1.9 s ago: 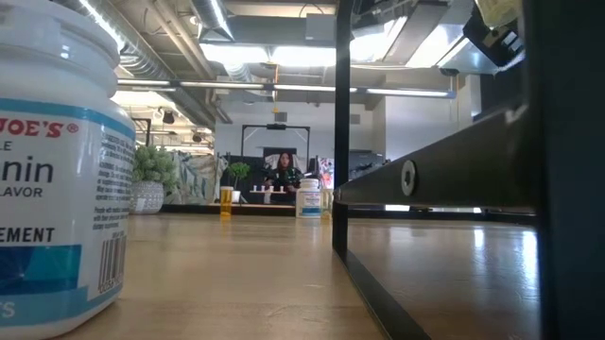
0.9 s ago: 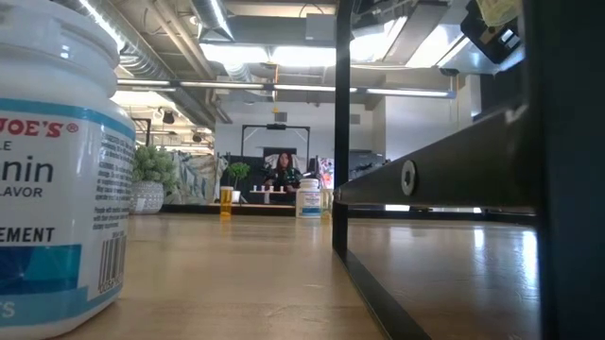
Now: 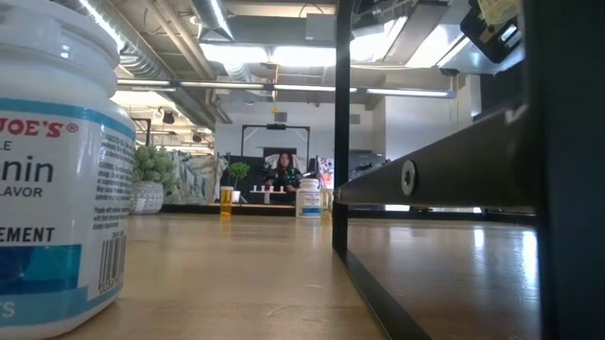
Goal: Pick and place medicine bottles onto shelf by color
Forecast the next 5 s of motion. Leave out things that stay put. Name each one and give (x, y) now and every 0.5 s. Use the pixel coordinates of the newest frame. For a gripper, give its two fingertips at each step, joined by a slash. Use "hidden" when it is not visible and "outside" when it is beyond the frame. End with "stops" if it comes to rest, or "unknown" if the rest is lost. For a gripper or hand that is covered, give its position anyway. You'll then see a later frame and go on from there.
yellow pill bottle with white cap: (500, 3) (497, 4) (496, 4) (493, 4) (488, 4) (484, 6) (484, 3) hidden hidden hidden (469, 0)
robot's right gripper: outside/(480, 8) outside/(480, 8) outside/(476, 11) outside/(473, 5) outside/(473, 9) outside/(469, 13) outside/(466, 7) outside outside outside outside

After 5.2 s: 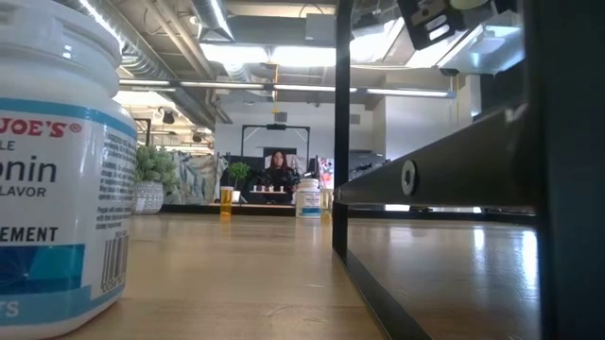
yellow pill bottle with white cap: (469, 0) (494, 0) (501, 20) (498, 32) (477, 51) (475, 85) (468, 117) (460, 124) (455, 125) (450, 126) (456, 126)
robot's right gripper: outside outside (527, 19)/(476, 36) (519, 49)/(469, 62) (499, 69)/(454, 77) (506, 107)/(461, 113) (500, 156)/(456, 159) (482, 169)/(440, 171) (479, 177)/(432, 178) (490, 163)/(423, 168) (509, 103)/(440, 114)

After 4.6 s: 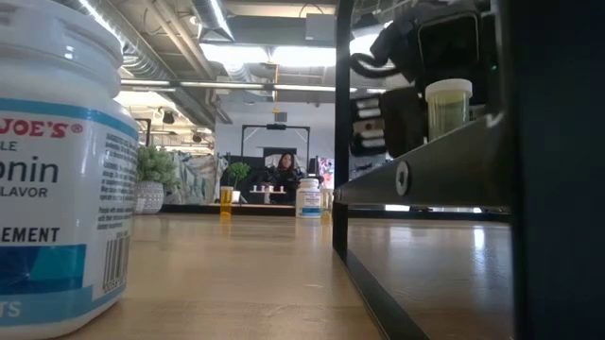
yellow pill bottle with white cap: (449, 127) (457, 126) (465, 125) stops
robot's left gripper: outside outside outside outside outside outside (453, 12)/outside (454, 32)/(475, 3) (441, 20)/outside outside outside
robot's right gripper: (487, 144)/(420, 151) (509, 94)/(439, 105) (493, 18)/(429, 34) outside outside/(494, 20) (527, 8)/(501, 32) (527, 9)/(502, 33) (527, 9)/(502, 33) (527, 9)/(502, 33) outside/(510, 8) outside

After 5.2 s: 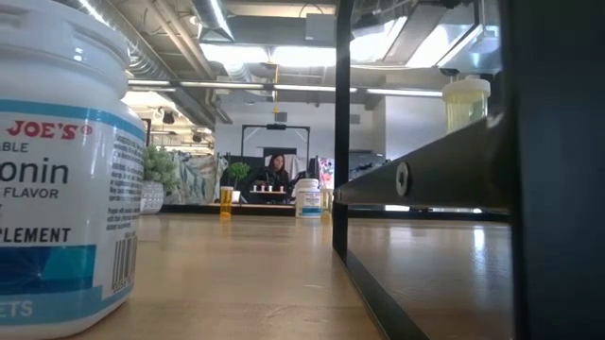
yellow pill bottle with white cap: (467, 125) (467, 125) (467, 125) (467, 125) (467, 125) (467, 125) (470, 114) (474, 100) (476, 89) hidden hidden
robot's right gripper: outside/(470, 6) (508, 16)/(461, 51) (500, 57)/(442, 97) (498, 63)/(436, 107) (497, 68)/(429, 109) (504, 100)/(438, 134) (489, 106)/(440, 132) (484, 109)/(451, 127) (524, 39)/(476, 72) outside outside

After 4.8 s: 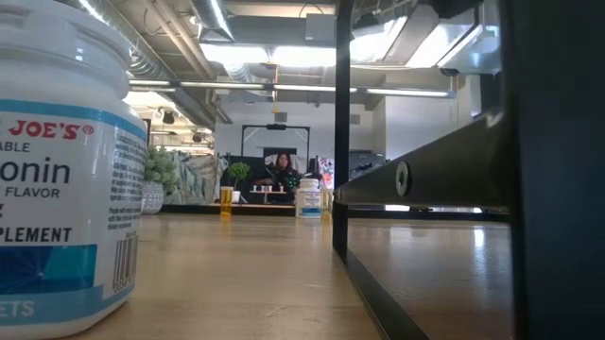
robot's left gripper: outside outside outside outside outside outside outside outside outside outside (239, 5)/outside
robot's right gripper: outside/(596, 18) outside outside outside outside/(591, 30) outside outside outside (364, 22)/(371, 41) (343, 87)/(350, 100) (322, 143)/(335, 149)

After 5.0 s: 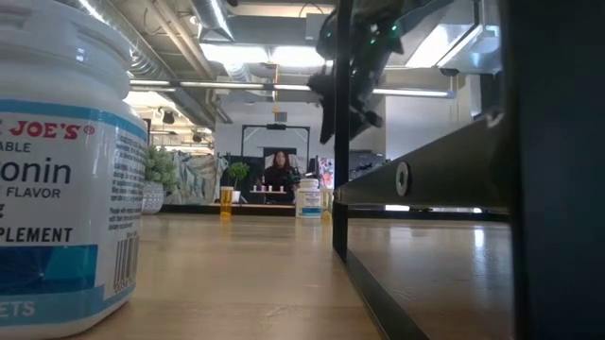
pale yellow pill bottle: (326, 201) (326, 201) (326, 201) (326, 201) (326, 201) (326, 201) (326, 201) (327, 201) (328, 192) (314, 190) (291, 208)
robot's right gripper: (322, 143)/(335, 149) (324, 176)/(338, 177) (320, 185)/(334, 186) (319, 189)/(334, 190) (317, 188)/(332, 190) (319, 188)/(330, 190) (321, 188)/(332, 189) (322, 189)/(330, 189) (322, 182)/(330, 183) (321, 154)/(326, 155) (318, 147)/(320, 147)

